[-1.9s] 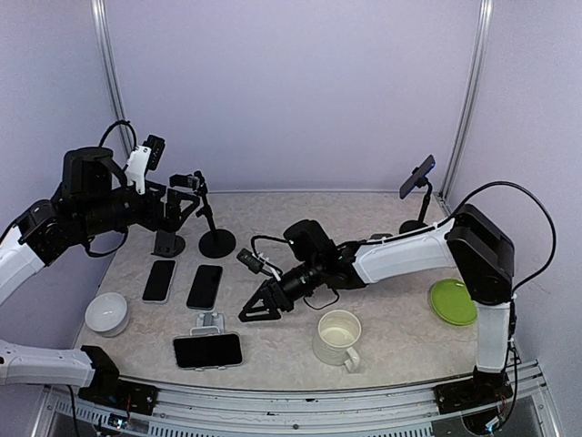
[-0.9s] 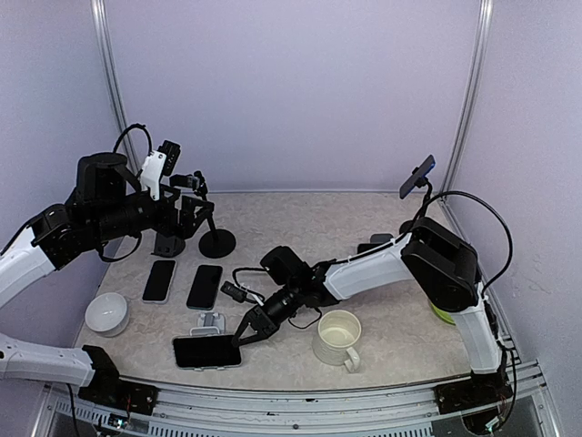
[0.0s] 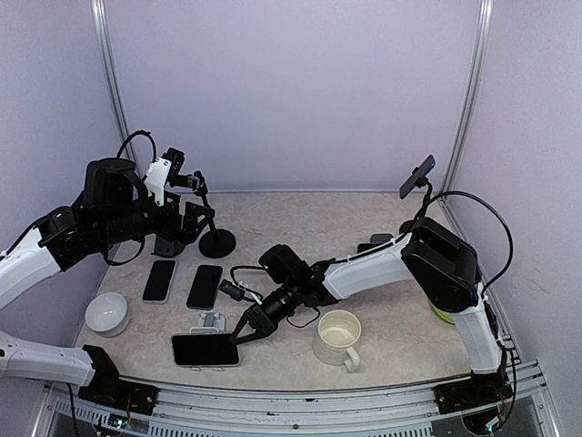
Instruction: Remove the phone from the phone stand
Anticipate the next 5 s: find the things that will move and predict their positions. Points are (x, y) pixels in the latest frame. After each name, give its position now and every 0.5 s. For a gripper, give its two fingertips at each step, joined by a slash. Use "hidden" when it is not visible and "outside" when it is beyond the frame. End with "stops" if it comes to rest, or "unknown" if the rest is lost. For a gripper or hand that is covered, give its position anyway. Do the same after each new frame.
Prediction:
black phone with light case: (206, 350) (206, 346) (239, 331) (248, 336) (253, 338) (254, 338) (257, 322) (251, 291) (250, 281) (256, 287) (260, 290)
robot's left gripper: (181, 200)/(213, 213) (184, 200)/(217, 217) (222, 237)/(248, 276) (250, 302)/(258, 350) (255, 315)/(259, 363) (257, 321)/(260, 359) (255, 308)/(263, 344) (242, 272)/(264, 296) (244, 274)/(273, 283) (247, 285)/(277, 288) (244, 285)/(273, 286)
robot's right gripper: (232, 343)/(232, 342) (235, 337)/(236, 336) (269, 324)/(269, 324) (283, 330)/(283, 330) (283, 328)/(284, 328) (285, 329)/(285, 329) (288, 311)/(287, 315) (314, 268)/(313, 276) (325, 260)/(325, 266) (334, 262)/(335, 267) (335, 265)/(336, 269)

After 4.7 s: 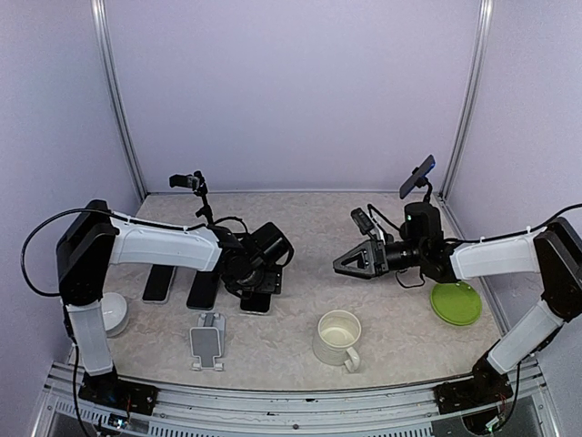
silver folding phone stand: (207, 341) (207, 341) (207, 341) (207, 341) (207, 341) (207, 341) (207, 341) (207, 341) (211, 327) (231, 288) (250, 262)
robot's left gripper: (245, 281)/(275, 283) (249, 285)/(277, 286) (248, 282)/(280, 283) (245, 258)/(282, 257) (220, 262)/(260, 259) (185, 307)/(225, 305) (182, 329)/(221, 325) (191, 337)/(222, 335) (198, 322)/(225, 321) (218, 279)/(245, 279) (240, 245)/(265, 244)

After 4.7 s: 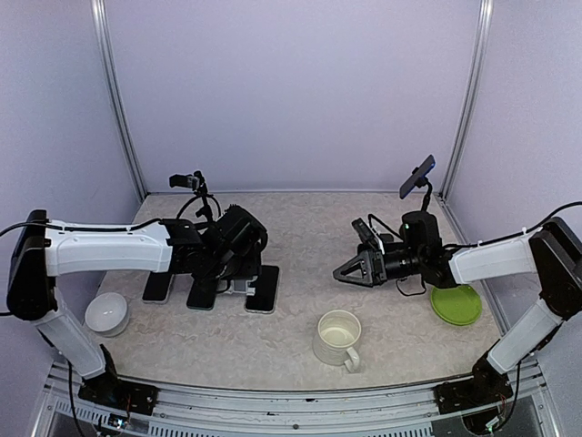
silver folding phone stand: (241, 272) (258, 252) (271, 238) stops
robot's left gripper: (229, 259)/(256, 258) (252, 233)/(277, 233) (260, 227)/(282, 227) (264, 231)/(285, 231) (260, 235)/(286, 235) (259, 238)/(290, 239) (260, 212)/(293, 213) (256, 210)/(291, 210) stops
robot's right gripper: (335, 274)/(339, 277) (334, 272)/(340, 274) (337, 270)/(345, 269) (342, 263)/(351, 260) (358, 240)/(372, 237) (386, 224)/(405, 224) (397, 238)/(414, 254) (412, 243)/(423, 272) (409, 246)/(415, 279) (400, 239)/(405, 272) (396, 237)/(398, 267)

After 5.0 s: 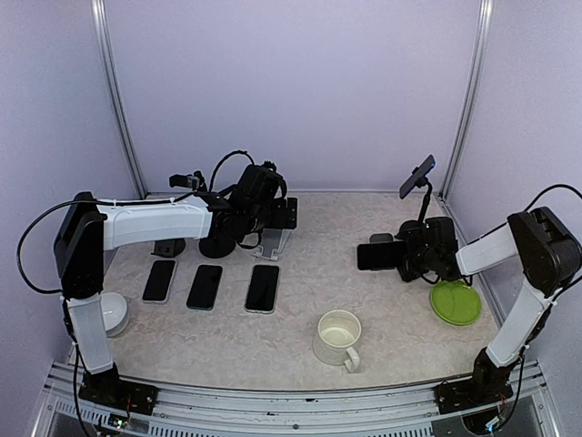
black phone: (383, 256) (382, 256) (383, 259) (387, 246) (380, 243) (358, 255) (336, 267) (319, 275) (315, 283) (315, 292) (316, 293)
robot's left gripper: (257, 208)/(294, 210) (255, 209)/(292, 211) (252, 208)/(289, 209) (251, 209)/(288, 211) (249, 209)/(286, 210) (242, 206)/(279, 205) (226, 209)/(264, 207) (213, 197)/(251, 195) (210, 197)/(248, 195) (208, 202)/(245, 200) (207, 201)/(244, 199)
robot's right gripper: (396, 237)/(398, 267) (395, 240)/(396, 265) (397, 242)/(398, 267) (400, 225)/(407, 250) (383, 214)/(398, 234) (349, 229)/(370, 243) (327, 242)/(351, 252) (307, 254)/(332, 261) (302, 264)/(328, 268) (301, 277)/(329, 279) (295, 272)/(330, 274)

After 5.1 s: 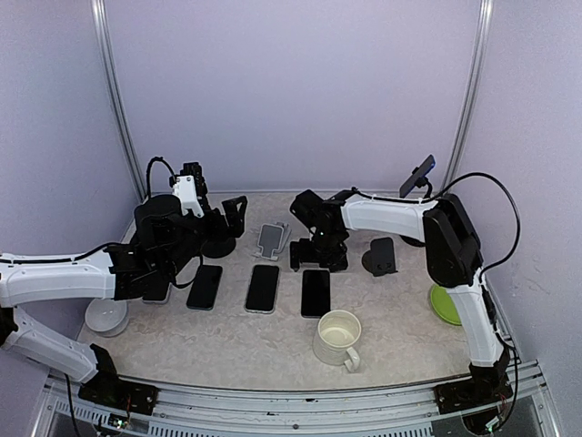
small dark grey phone stand: (380, 257) (380, 257) (380, 257) (380, 257) (379, 257) (378, 257) (377, 257) (375, 257) (370, 252) (351, 240) (327, 241)
robot's left gripper: (208, 201)/(245, 199) (212, 200)/(249, 200) (219, 196)/(257, 197) (231, 195)/(269, 197) (240, 192)/(277, 195) (219, 170)/(256, 171) (211, 168)/(247, 168) (207, 171)/(242, 169) (205, 174)/(240, 173) (198, 176)/(232, 173) (191, 177)/(224, 173)
robot's right gripper: (295, 270)/(330, 271) (303, 231)/(338, 224) (354, 227)/(385, 213) (377, 244)/(402, 239) (371, 254)/(394, 249) (370, 254)/(390, 250) (366, 248)/(384, 244) (360, 253)/(387, 248) (360, 248)/(378, 246) (337, 233)/(357, 234) (316, 234)/(337, 236)

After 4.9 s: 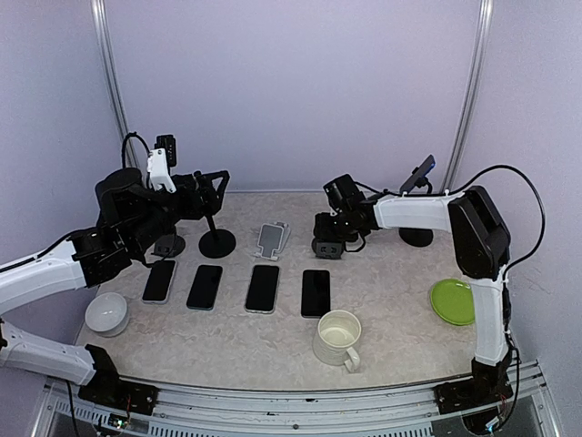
robot's right gripper: (317, 232)/(338, 234) (312, 236)/(333, 238) (307, 234)/(328, 236) (299, 239)/(331, 240) (319, 198)/(352, 201) (397, 180)/(427, 191) (416, 184)/(441, 198) (411, 178)/(430, 190) (411, 176)/(423, 184) (412, 178)/(424, 186) (416, 181)/(422, 184)

